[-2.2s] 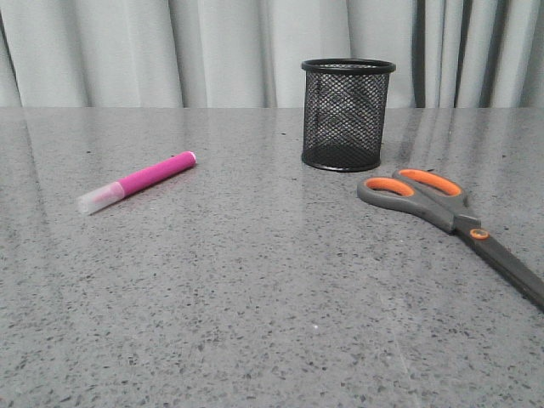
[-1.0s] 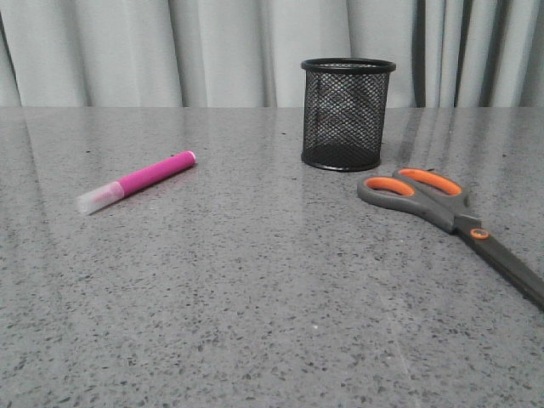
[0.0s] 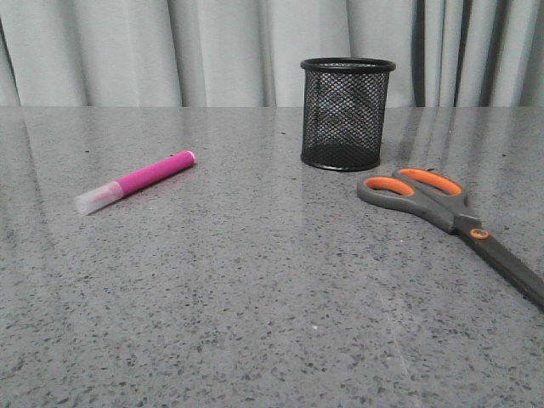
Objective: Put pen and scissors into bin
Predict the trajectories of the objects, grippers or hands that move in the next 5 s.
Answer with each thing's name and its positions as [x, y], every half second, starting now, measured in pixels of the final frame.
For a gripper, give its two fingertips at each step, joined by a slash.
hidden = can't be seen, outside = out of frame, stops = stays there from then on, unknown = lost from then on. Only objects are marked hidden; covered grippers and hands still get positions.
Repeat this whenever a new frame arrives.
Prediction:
pink pen: [137, 182] [137, 182] [137, 182] [137, 182] [139, 182] [178, 124] [259, 65] [354, 33] [342, 76] [338, 99] [348, 99]
robot's left gripper: outside outside [81, 59]/[108, 58] [130, 146]/[155, 149] [161, 174]/[185, 178] [181, 168]/[189, 169] outside outside [365, 14]/[383, 8] outside outside
robot's right gripper: outside outside outside outside outside outside outside outside outside outside [506, 90]/outside

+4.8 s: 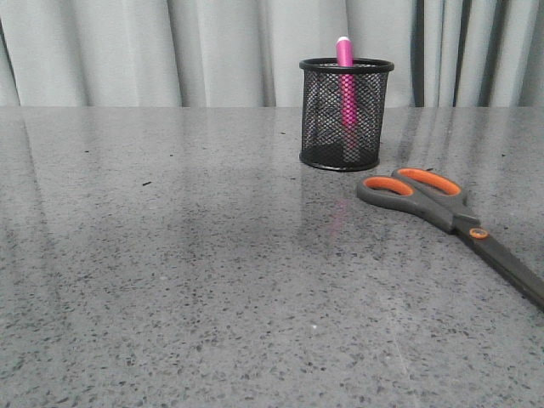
grey and orange scissors: [456, 221] [456, 221] [456, 221] [456, 221] [455, 221] [451, 218] hidden hidden hidden [335, 9] [348, 50]
robot's right gripper: outside [460, 173]/[513, 157] [422, 209]/[479, 200] [438, 243]/[494, 229] [433, 237]/[483, 219] [426, 249]/[461, 238] [429, 251]/[454, 242] outside outside outside [330, 41]/[349, 40]

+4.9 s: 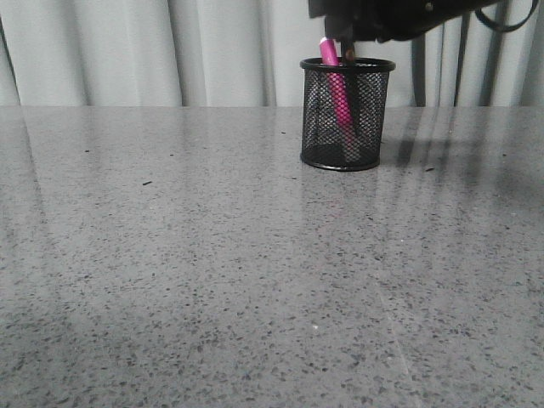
pink pen: [340, 99] [336, 97] [329, 98] stops
grey and orange scissors: [348, 47] [344, 61] [334, 67] [328, 68] stops
robot's right gripper: [328, 33]/[347, 31] [335, 27]/[364, 30] outside outside stops

